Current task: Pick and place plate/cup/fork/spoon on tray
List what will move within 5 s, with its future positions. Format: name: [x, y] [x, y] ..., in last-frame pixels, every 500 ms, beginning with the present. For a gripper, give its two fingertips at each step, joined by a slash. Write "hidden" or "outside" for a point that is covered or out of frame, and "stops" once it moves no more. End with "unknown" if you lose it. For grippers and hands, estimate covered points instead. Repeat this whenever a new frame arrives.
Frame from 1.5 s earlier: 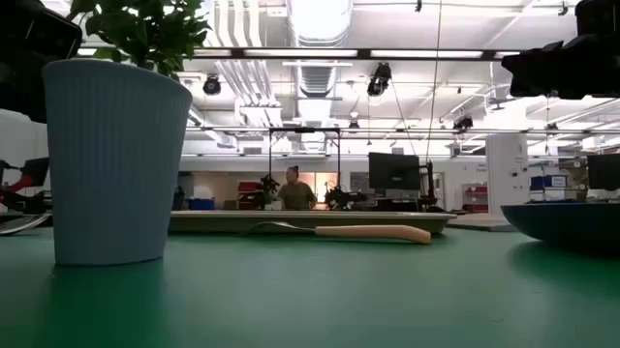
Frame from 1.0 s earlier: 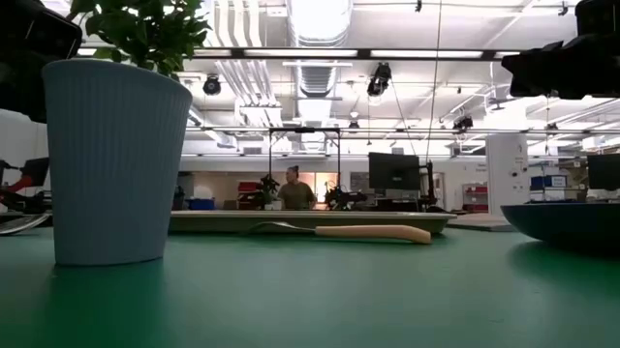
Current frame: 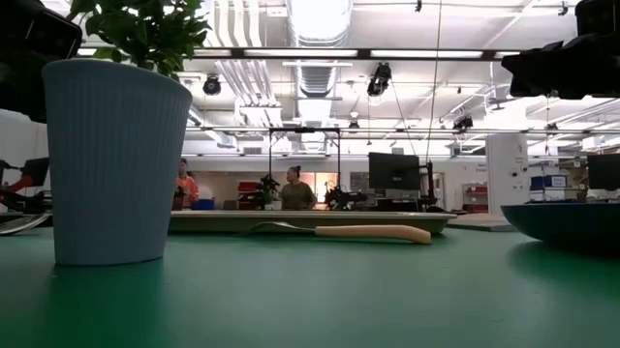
left gripper: [121, 82]/[111, 82] [118, 77]/[108, 77] [114, 72]/[105, 72] [114, 64]/[104, 65] [130, 43]/[118, 49] [147, 40]/[136, 53] [153, 47]/[130, 53] [157, 55]/[116, 51] [160, 67]/[116, 60] [160, 86]/[134, 84] [161, 105]/[151, 107]
right gripper: [502, 60]/[505, 64] [503, 57]/[505, 61] [503, 54]/[506, 58] [502, 45]/[505, 49] [493, 12]/[496, 15] outside outside outside outside outside outside

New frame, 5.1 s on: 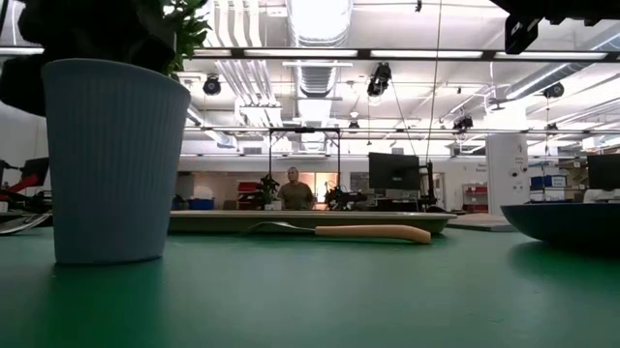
blue ribbed cup: [114, 159] [199, 121] [284, 82] [273, 135] [246, 166] [232, 175] [230, 184] stops
left gripper: [161, 108]/[155, 112] [206, 93]/[200, 97] [251, 77]/[244, 81] [250, 123]/[244, 127] [226, 149]/[221, 152] [211, 156]/[206, 158] [214, 164]/[204, 166] [216, 152]/[200, 154] [214, 108]/[200, 114] [217, 128]/[206, 133] [221, 163]/[215, 167]

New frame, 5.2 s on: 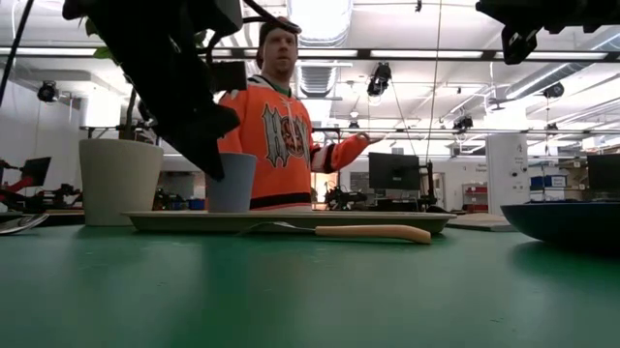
blue ribbed cup: [230, 186] [230, 186] [230, 186] [230, 186] [230, 186] [234, 187] [239, 188] [244, 189] [252, 191] [256, 192] [250, 192]
left gripper: [223, 177]/[218, 181] [199, 132]/[192, 135] [174, 87]/[166, 89] [150, 42]/[140, 43] [150, 46]/[140, 48] stops
right gripper: [476, 5]/[479, 9] [429, 27]/[431, 31] [383, 49]/[384, 54] [336, 72]/[336, 76] [257, 134]/[259, 140] [242, 159]/[242, 166] [243, 176]/[240, 183] [244, 193]/[237, 199] [261, 197]/[256, 202] [275, 196]/[270, 201] [271, 181]/[270, 187]

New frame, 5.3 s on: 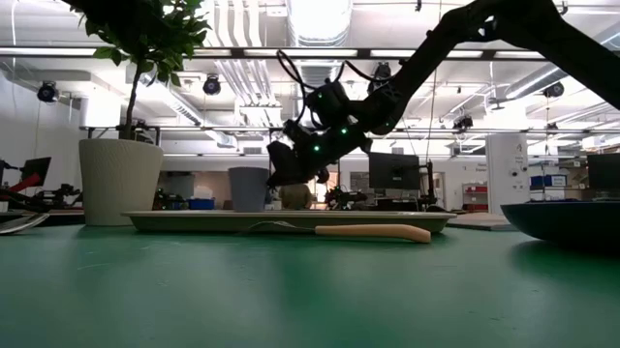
dark blue plate: [573, 225] [573, 225] [573, 225] [573, 225] [573, 225] [572, 225] [571, 225] [566, 194] [526, 98] [378, 91] [332, 143]
right gripper: [268, 180]/[267, 186] [268, 162]/[267, 167] [326, 74]/[327, 80] [435, 74]/[486, 90] [552, 107]/[594, 121] [580, 162]/[606, 172] [608, 218]/[618, 223] [607, 161]/[618, 166] [564, 21]/[573, 25] [395, 51]/[401, 55] [345, 121]/[350, 125]

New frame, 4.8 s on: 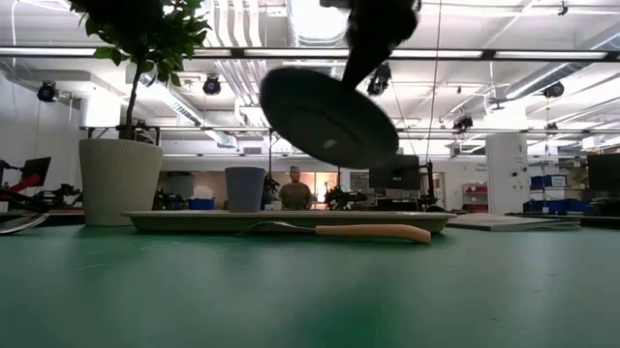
dark blue plate: [328, 119] [338, 180] [342, 201] [343, 210] stops
fork with wooden handle: [339, 231] [339, 231] [339, 231] [339, 231] [339, 231] [339, 231] [339, 231] [338, 231] [352, 202] [403, 100] [467, 4]
left gripper: [150, 50]/[140, 52] [150, 50]/[140, 52] [150, 50]/[140, 52] [150, 50]/[140, 52] [150, 50]/[140, 52] [150, 50]/[140, 52] [150, 50]/[140, 52] [150, 50]/[140, 52] [150, 44]/[140, 46] [150, 34]/[140, 36] outside
right gripper: [342, 91]/[347, 95] [349, 167]/[354, 171] [353, 196]/[357, 201] [350, 192]/[355, 196] [342, 146]/[346, 151] [353, 158]/[357, 163] [377, 206]/[384, 212] [393, 230]/[401, 237] [404, 208]/[411, 215] [426, 111]/[431, 116] [449, 1]/[455, 4]

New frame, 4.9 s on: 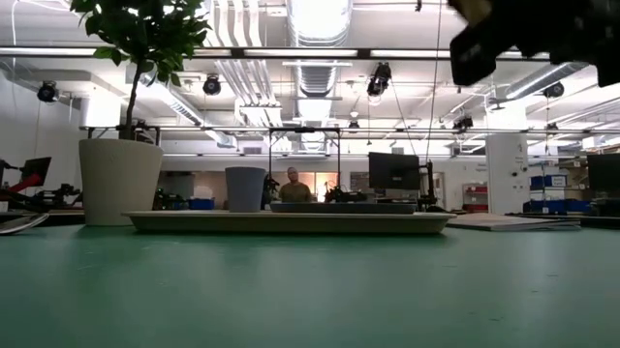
fork with wooden handle: [467, 4] hidden hidden hidden hidden hidden [392, 2] [393, 2] [367, 7] [324, 24] [279, 99]
left gripper: outside outside outside outside outside outside outside outside outside [313, 3]/[305, 7] [290, 73]/[283, 78]
right gripper: [449, 1]/[455, 4] outside outside outside outside outside [392, 0]/[398, 5] [393, 0]/[399, 5] [381, 2]/[386, 7] [394, 3]/[398, 8] [418, 5]/[420, 9]

